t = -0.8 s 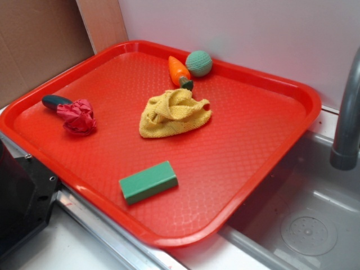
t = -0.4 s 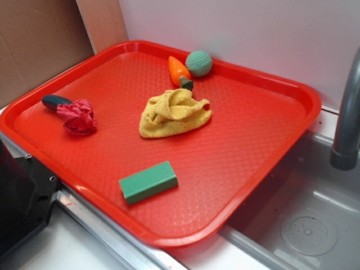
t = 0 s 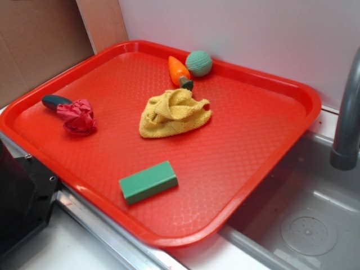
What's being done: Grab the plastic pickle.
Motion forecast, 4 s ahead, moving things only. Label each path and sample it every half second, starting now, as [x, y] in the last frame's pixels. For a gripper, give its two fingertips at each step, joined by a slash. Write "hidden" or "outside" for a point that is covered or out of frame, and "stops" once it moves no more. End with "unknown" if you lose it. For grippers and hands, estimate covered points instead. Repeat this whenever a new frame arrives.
dark green plastic pickle: [58, 103] [58, 103] [58, 103] [58, 103] [58, 103] [59, 103] [61, 94] [71, 58] [82, 24]
robot's right gripper: outside outside/[49, 4] [20, 62]/[60, 37] [34, 93]/[68, 70] [42, 112]/[73, 90] [52, 118]/[76, 101] [55, 110]/[77, 98] [68, 66]/[95, 60] [89, 32]/[116, 30]

